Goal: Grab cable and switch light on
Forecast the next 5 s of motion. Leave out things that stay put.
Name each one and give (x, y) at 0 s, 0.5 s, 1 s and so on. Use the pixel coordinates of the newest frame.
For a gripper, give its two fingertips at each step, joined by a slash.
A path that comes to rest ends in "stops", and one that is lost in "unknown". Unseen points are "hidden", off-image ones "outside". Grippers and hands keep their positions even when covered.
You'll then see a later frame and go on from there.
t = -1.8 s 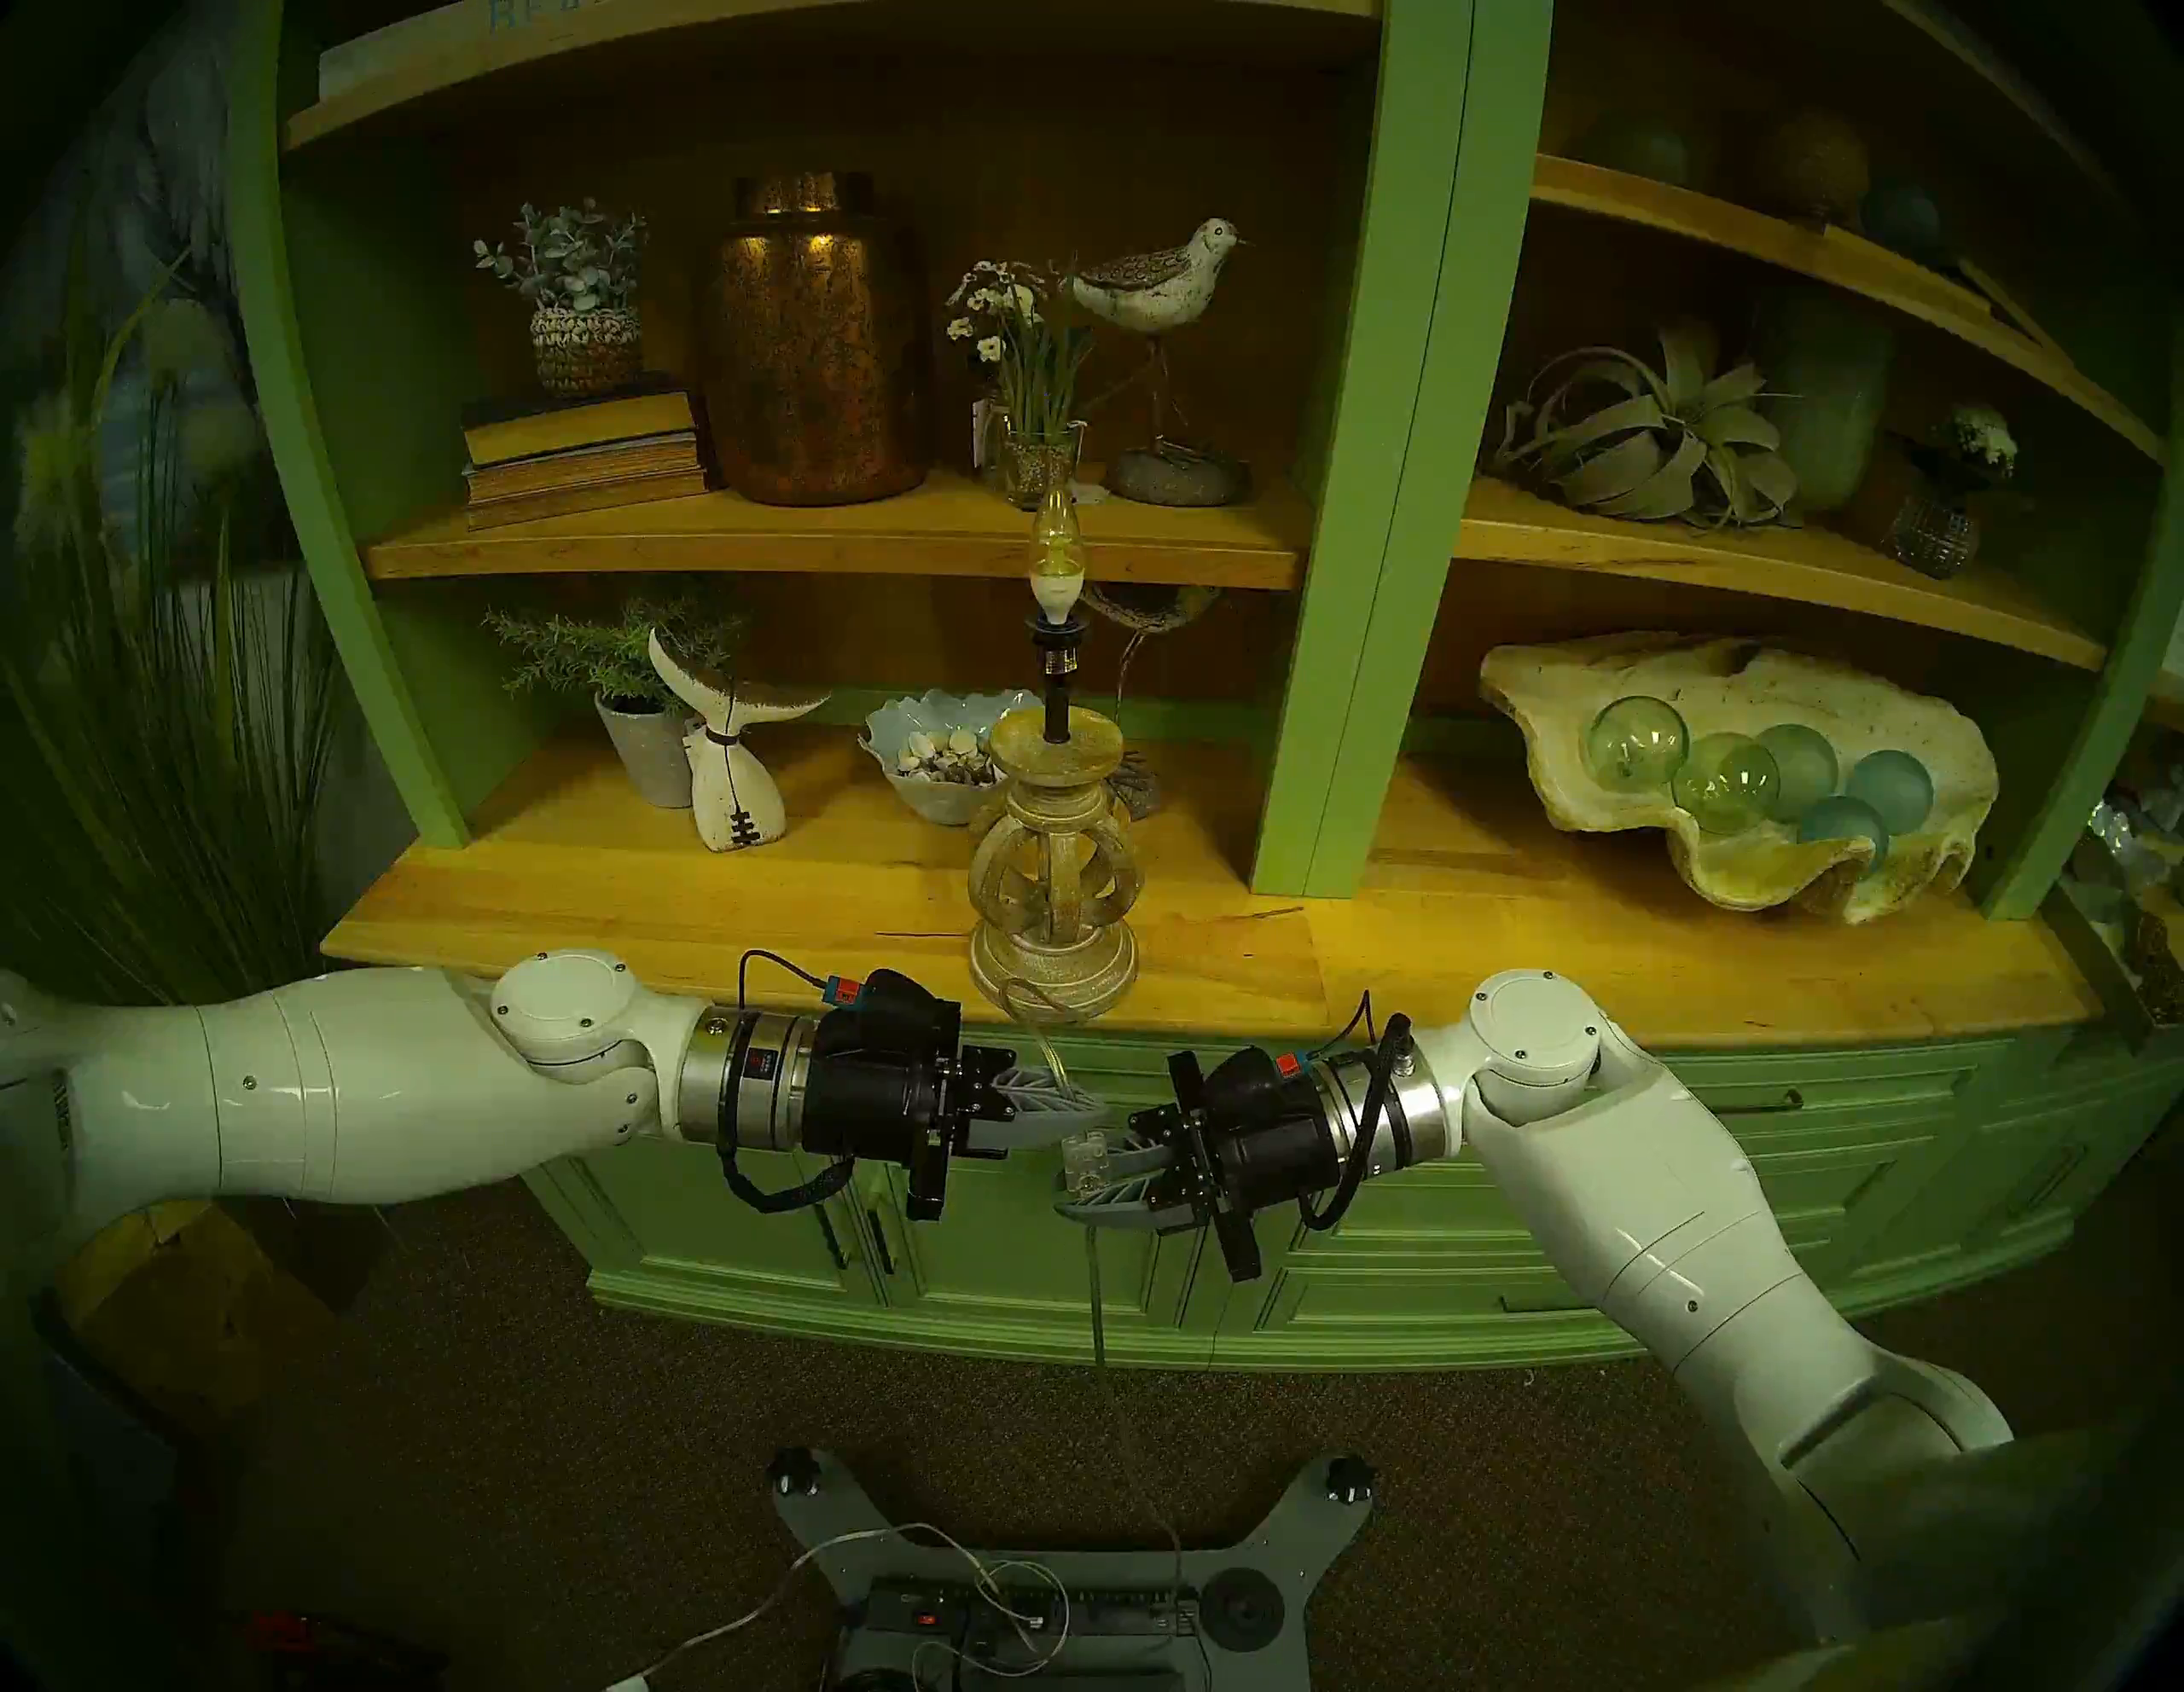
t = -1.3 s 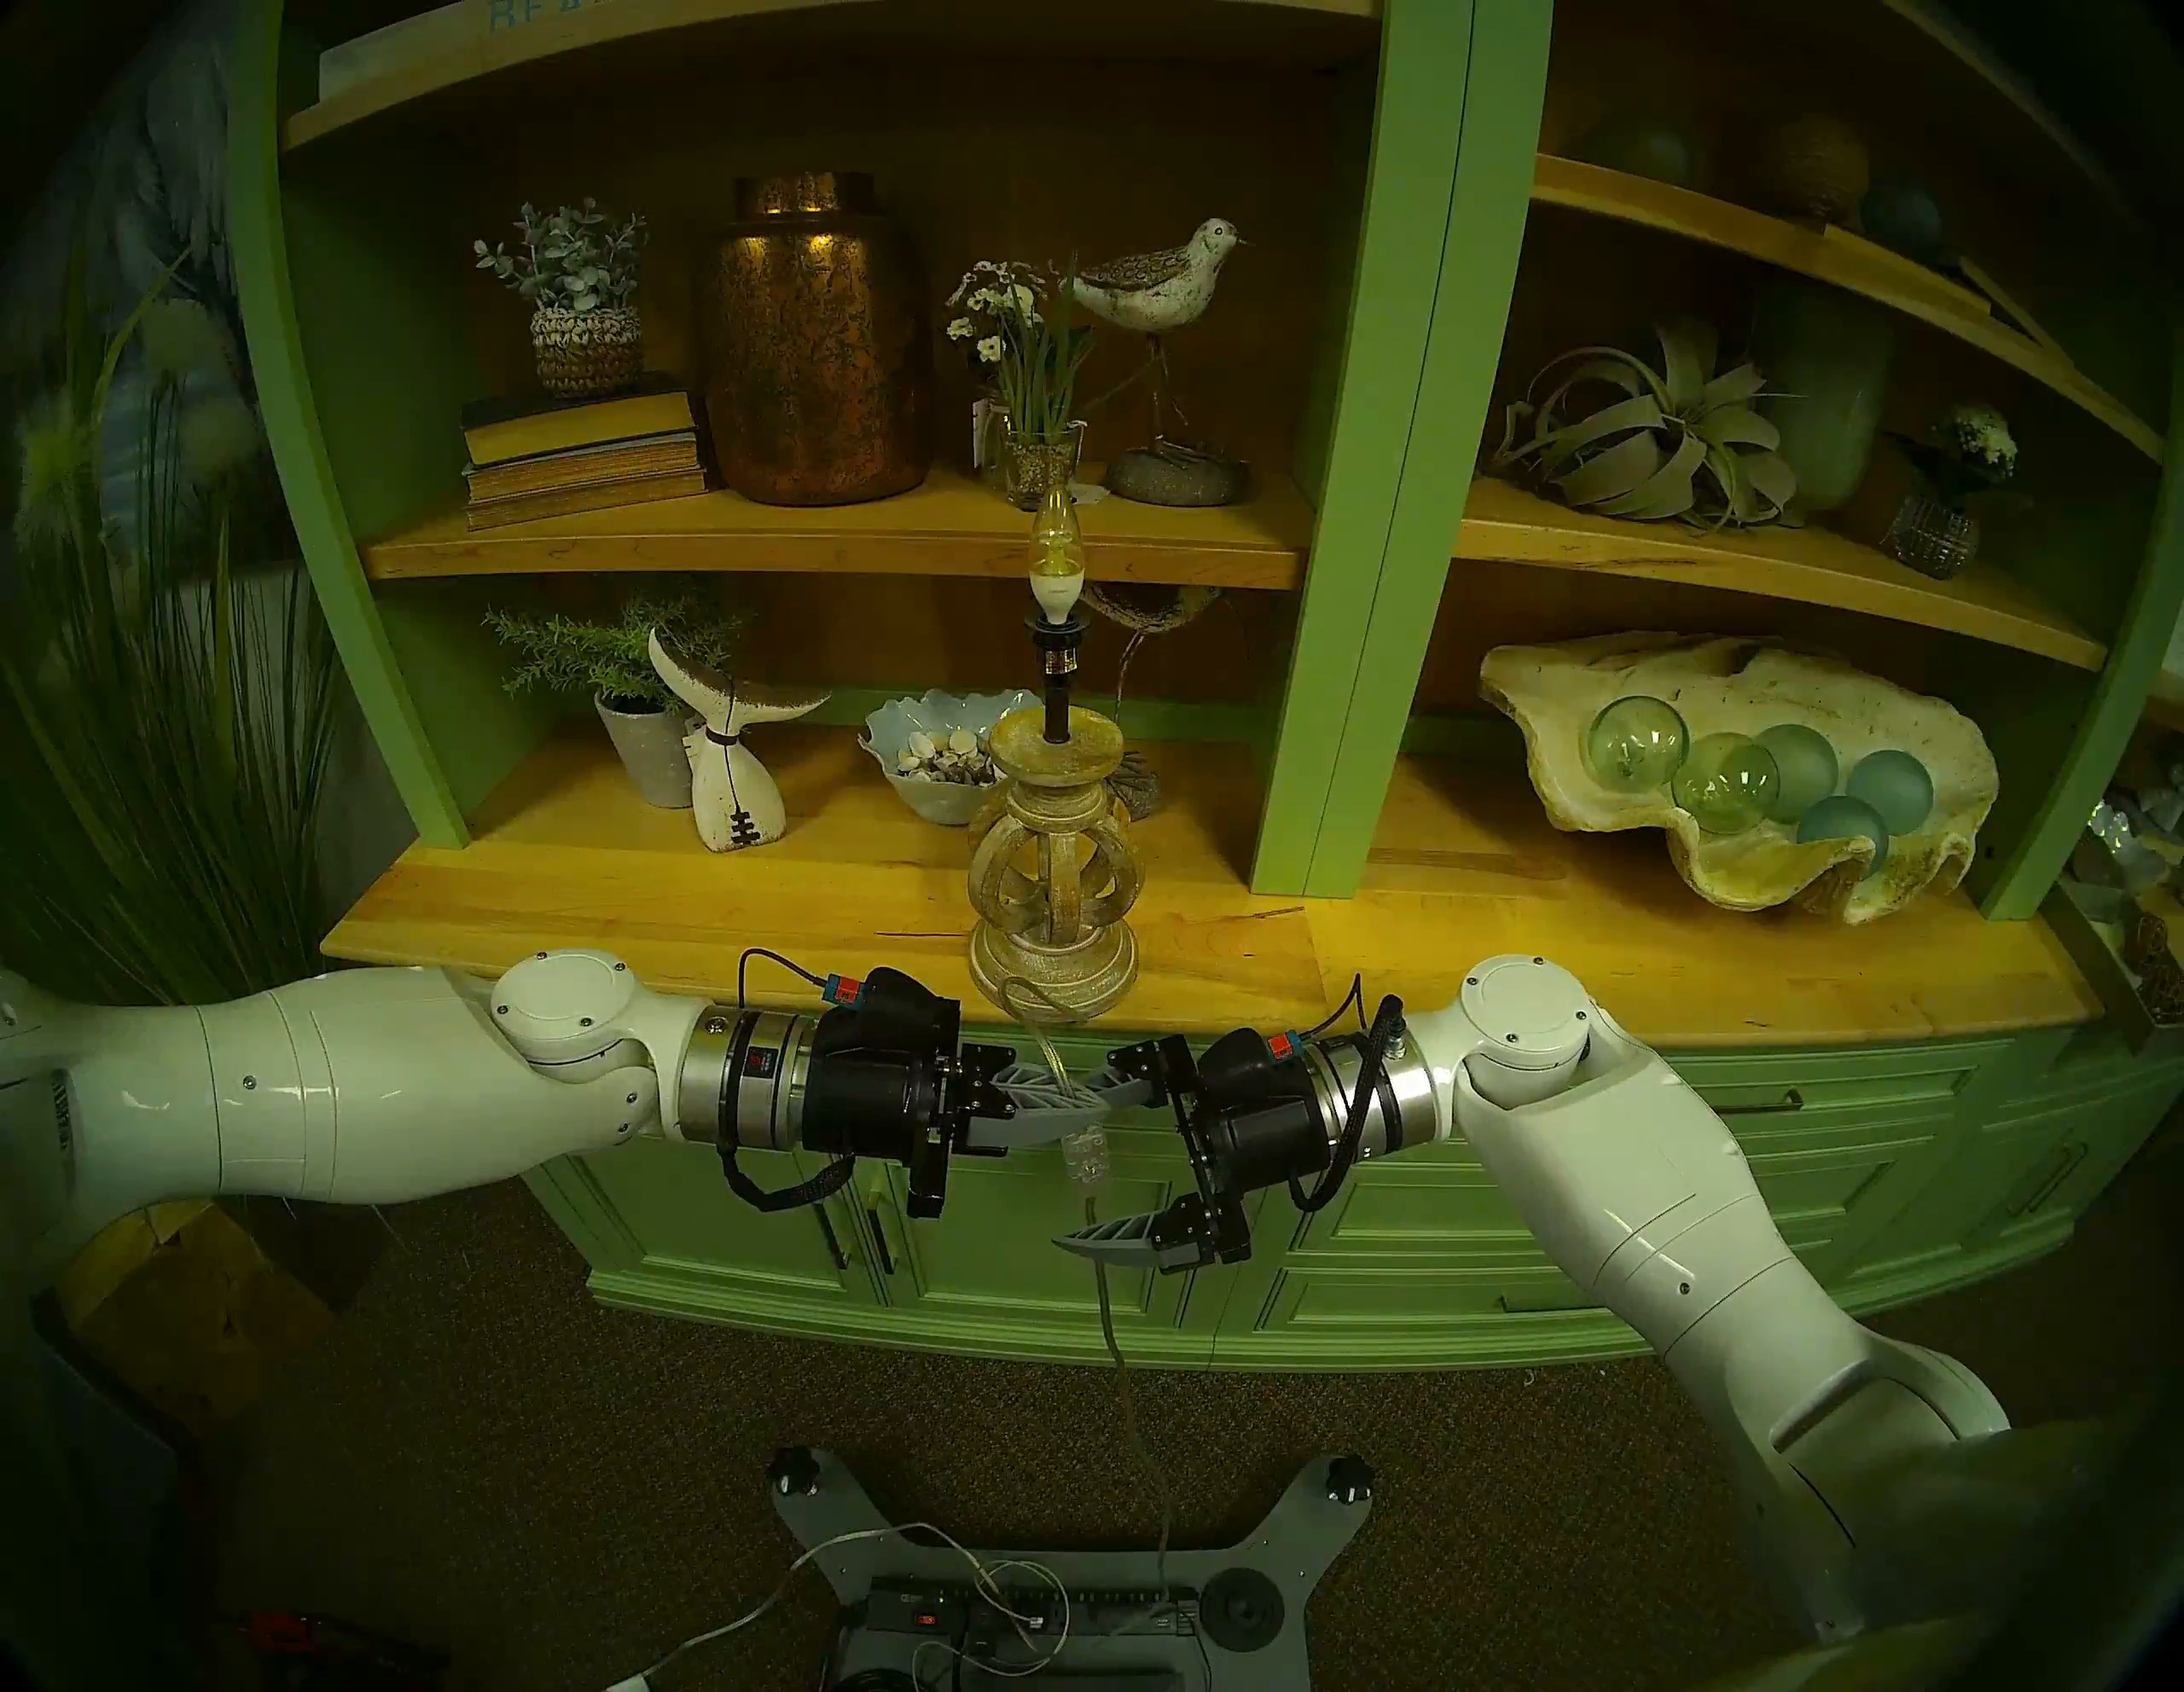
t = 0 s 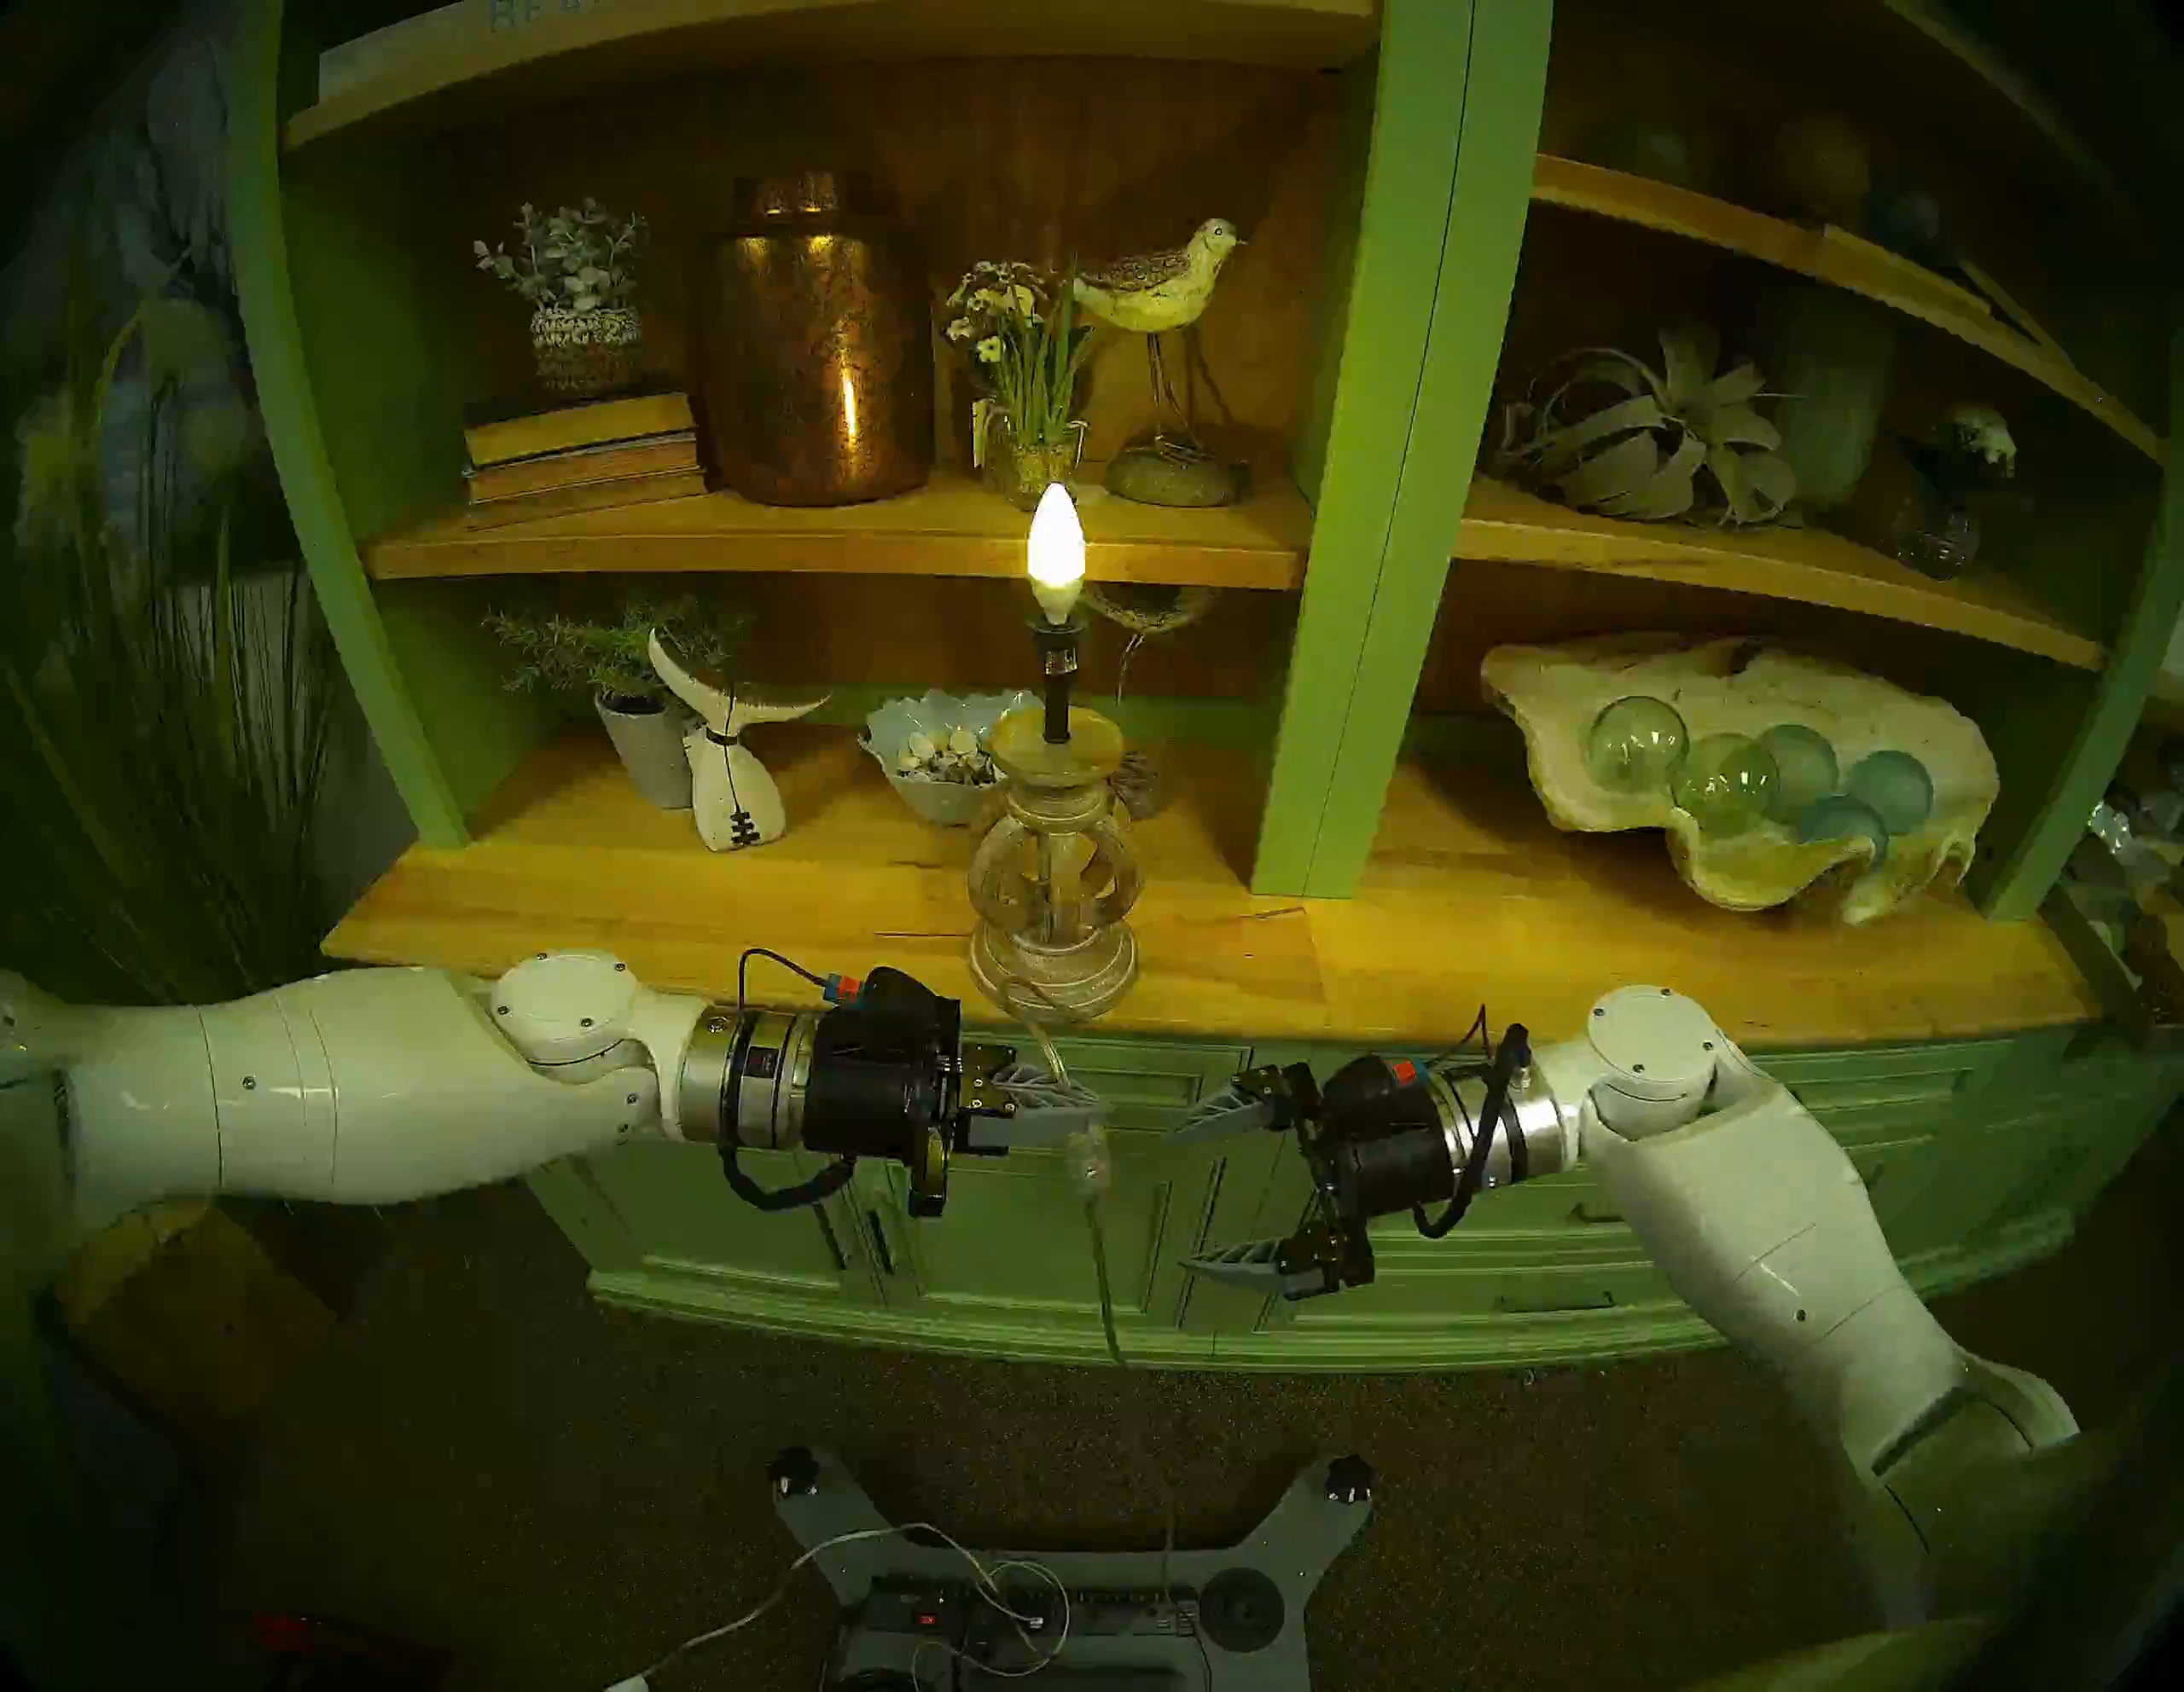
robot's left gripper: (1037, 1095)/(1037, 1099) (1037, 1097)/(1037, 1100) (1036, 1100)/(1036, 1104) (1036, 1099)/(1036, 1103) (1036, 1099)/(1036, 1103) (1036, 1100)/(1036, 1104) (1036, 1099)/(1036, 1103) (1030, 1104)/(1014, 1215) (911, 1102)/(909, 1199) (865, 1142)/(899, 1213) (897, 1125)/(951, 1188)
robot's right gripper: (1242, 1147)/(1268, 1253) (1362, 1242)/(1386, 1347) (1416, 1345)/(1433, 1448) (1437, 1376)/(1447, 1485) (1404, 1420)/(1383, 1521) (1484, 1340)/(1427, 1408) (1527, 1324)/(1446, 1360) (1589, 1335)/(1489, 1347) (1644, 1354)/(1531, 1353) (1650, 1372)/(1532, 1367) (1661, 1376)/(1540, 1369)

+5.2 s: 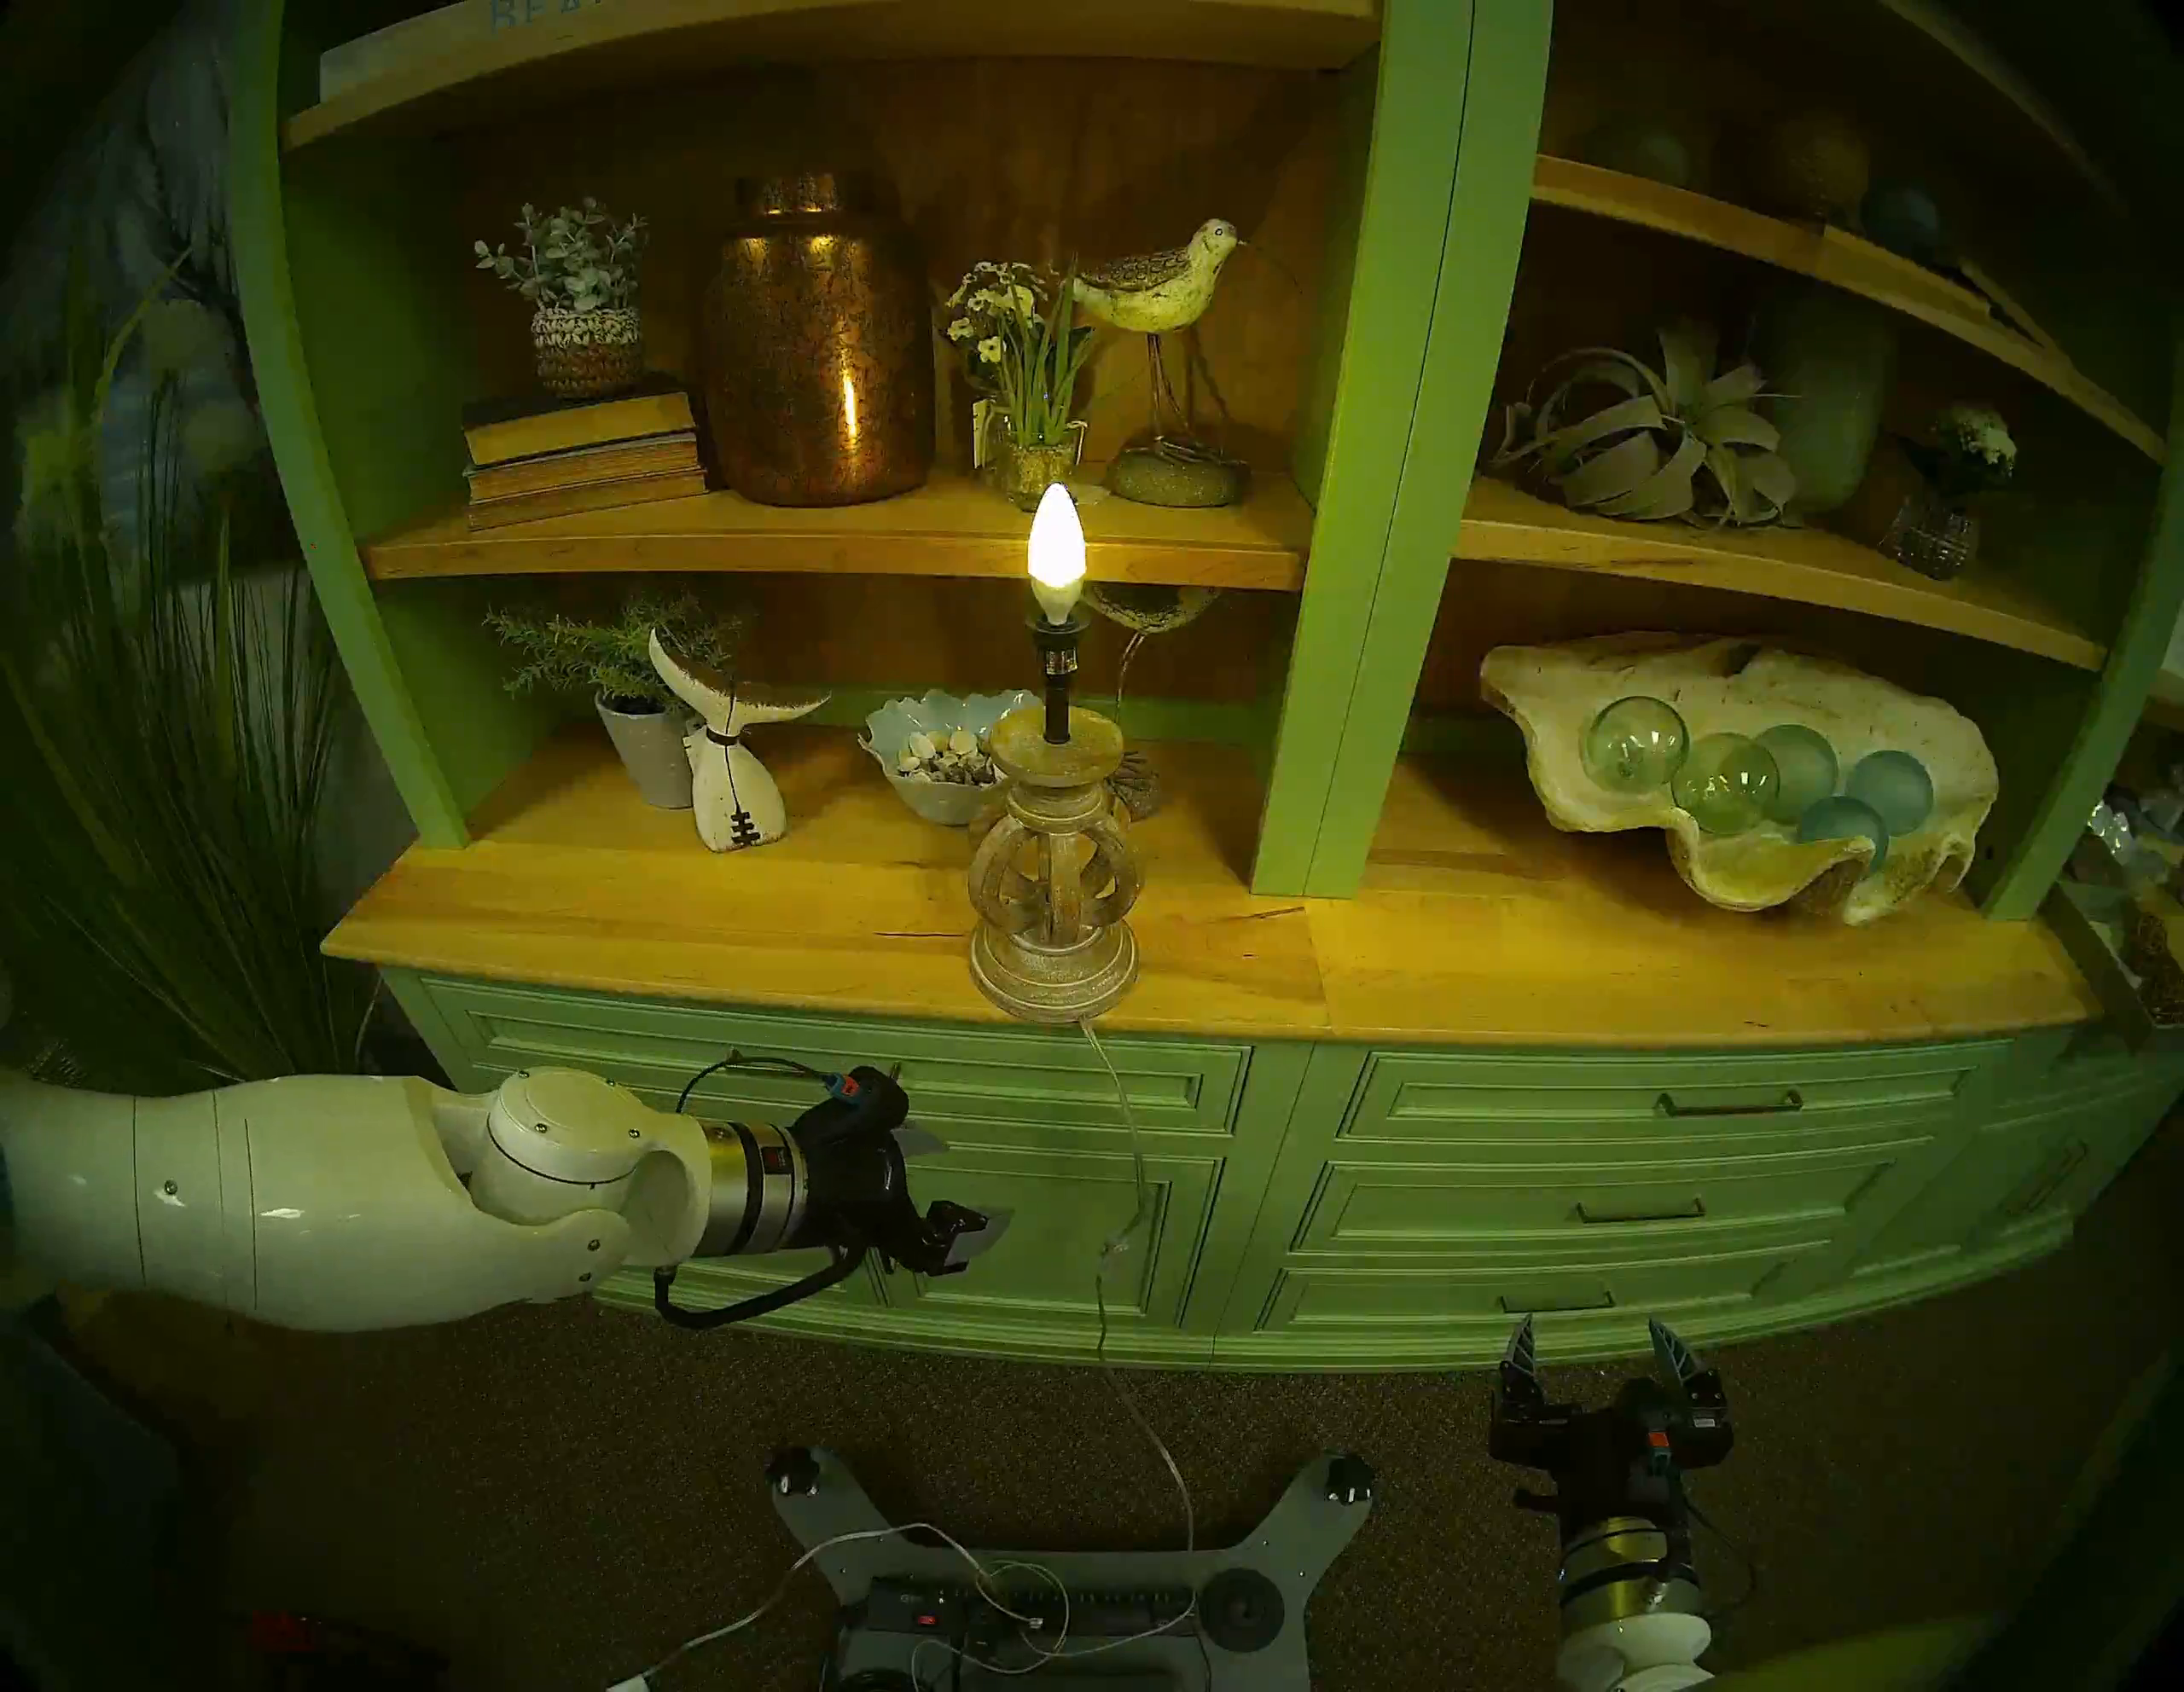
robot's left gripper: (916, 1153)/(976, 1218) (1101, 1295)/(1151, 1409) (1109, 1281)/(1160, 1414) (997, 1222)/(1056, 1328) (951, 1328)/(1023, 1418) (894, 1335)/(970, 1407) (868, 1285)/(950, 1342) (914, 1247)/(990, 1305) (938, 1260)/(997, 1314) (960, 1259)/(1008, 1307) (998, 1216)/(1043, 1258)

